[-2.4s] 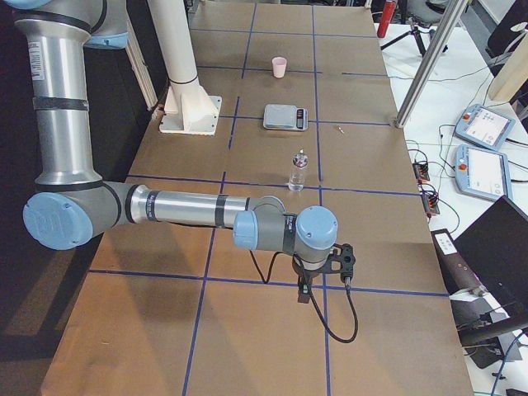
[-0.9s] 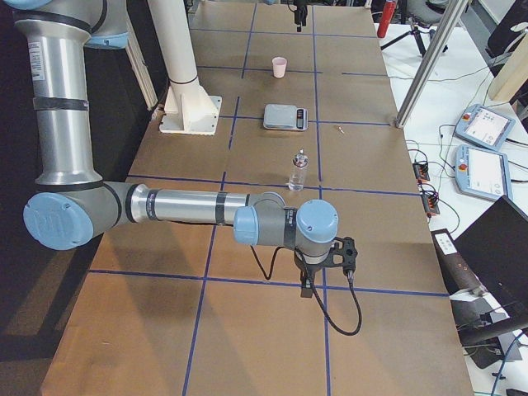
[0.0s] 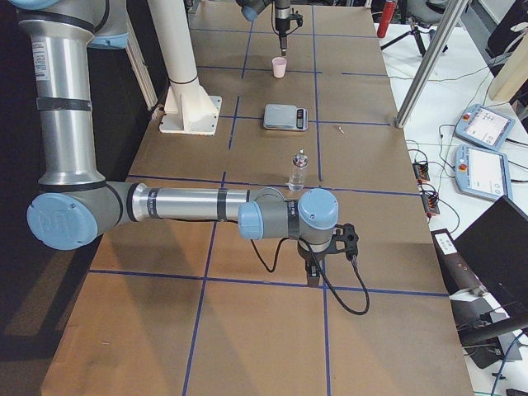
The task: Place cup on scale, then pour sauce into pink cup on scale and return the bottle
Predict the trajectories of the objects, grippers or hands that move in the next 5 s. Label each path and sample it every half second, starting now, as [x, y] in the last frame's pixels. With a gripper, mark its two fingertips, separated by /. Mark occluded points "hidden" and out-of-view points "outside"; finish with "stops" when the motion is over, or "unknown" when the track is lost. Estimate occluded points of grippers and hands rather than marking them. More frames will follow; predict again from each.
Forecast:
pink cup: [279, 67] [279, 67] [279, 67] [283, 74] [287, 82] [289, 93] [287, 100] [285, 103] [284, 106] hidden hidden
robot's left gripper: [282, 49]/[283, 56] [277, 56]/[278, 63] [276, 61]/[277, 65] [280, 56]/[280, 57] [290, 54]/[290, 54] [285, 87]/[286, 87] [281, 101]/[281, 101] [276, 97]/[279, 100] [279, 72]/[287, 79] [299, 42]/[306, 47] [313, 11]/[317, 18]
robot's right gripper: [309, 250]/[311, 279] [309, 250]/[311, 280] [308, 251]/[310, 280] [310, 249]/[312, 278] [309, 249]/[311, 278] [310, 247]/[312, 277] [310, 246]/[312, 275] [310, 244]/[312, 273] [313, 227]/[316, 256] [304, 161]/[304, 186] [288, 133]/[285, 154]

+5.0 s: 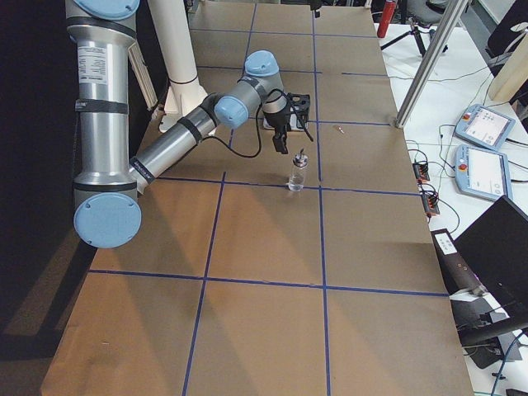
clear glass sauce bottle: [298, 172] [298, 172] [298, 172] [298, 172] [298, 172] [301, 167] [304, 160] [309, 146] [312, 127] [308, 119] [304, 114]
robot's left gripper: [312, 13]/[317, 20] outside outside outside outside outside outside outside outside outside outside
robot's right gripper: [289, 133]/[286, 154] [283, 143]/[280, 161] [289, 159]/[287, 176] [294, 163]/[293, 178] [296, 168]/[295, 183] [300, 170]/[299, 184] [307, 165]/[307, 175] [312, 146]/[316, 153] [317, 128]/[323, 132] [317, 121]/[323, 120] [304, 120]/[310, 116]

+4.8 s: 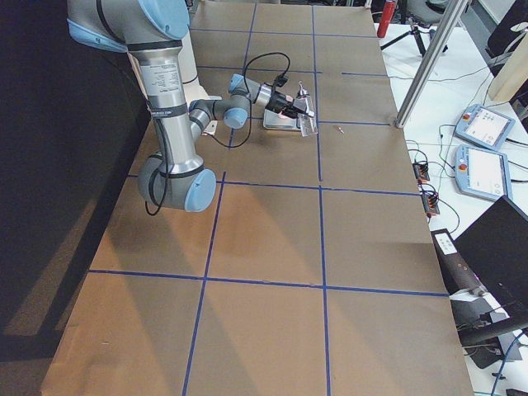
clear glass sauce bottle: [305, 113] [300, 116] [297, 116] [298, 107] [299, 103] [300, 102] [300, 106] [298, 111] [296, 111] [295, 103] [297, 109]
robot's right gripper: [308, 120]/[314, 116] [300, 123]/[305, 116] [301, 122]/[305, 112] [303, 113]/[306, 100] [304, 111]/[306, 95] [305, 108]/[307, 93] [303, 114]/[305, 98] [302, 119]/[305, 105] [300, 117]/[304, 106] [297, 107]/[301, 104] [299, 106]/[301, 111]

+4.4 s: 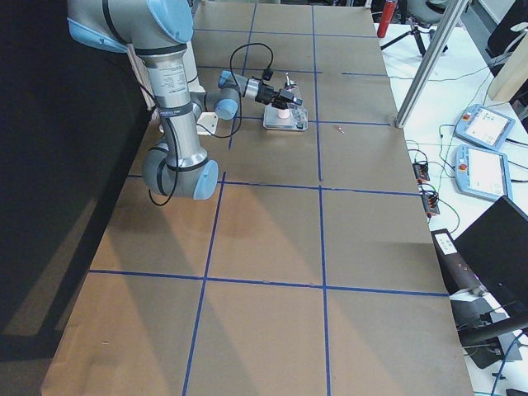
clear glass sauce bottle: [295, 102] [296, 108] [297, 118] [295, 136] [293, 154] [291, 169] stops
robot's right gripper: [298, 109]/[302, 104] [297, 105]/[301, 109] [300, 122]/[301, 132] [296, 151]/[298, 163] [295, 165]/[297, 177] [295, 167]/[297, 178] [295, 167]/[297, 179] [294, 165]/[297, 179] [291, 166]/[294, 181] [276, 165]/[280, 181] [261, 156]/[262, 171]

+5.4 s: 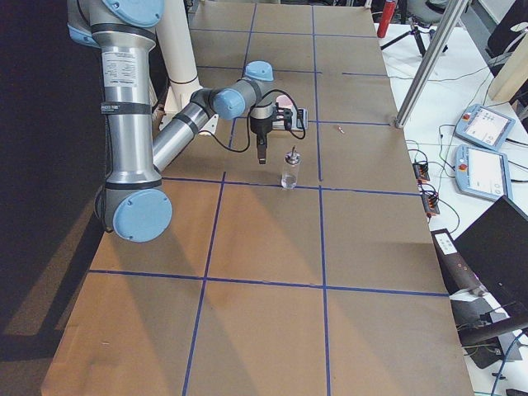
robot's right gripper: [262, 148]/[262, 164] [277, 161]/[283, 180] [290, 207]/[300, 232] [295, 239]/[302, 266] [296, 245]/[301, 274] [297, 253]/[301, 283] [303, 257]/[304, 287] stops

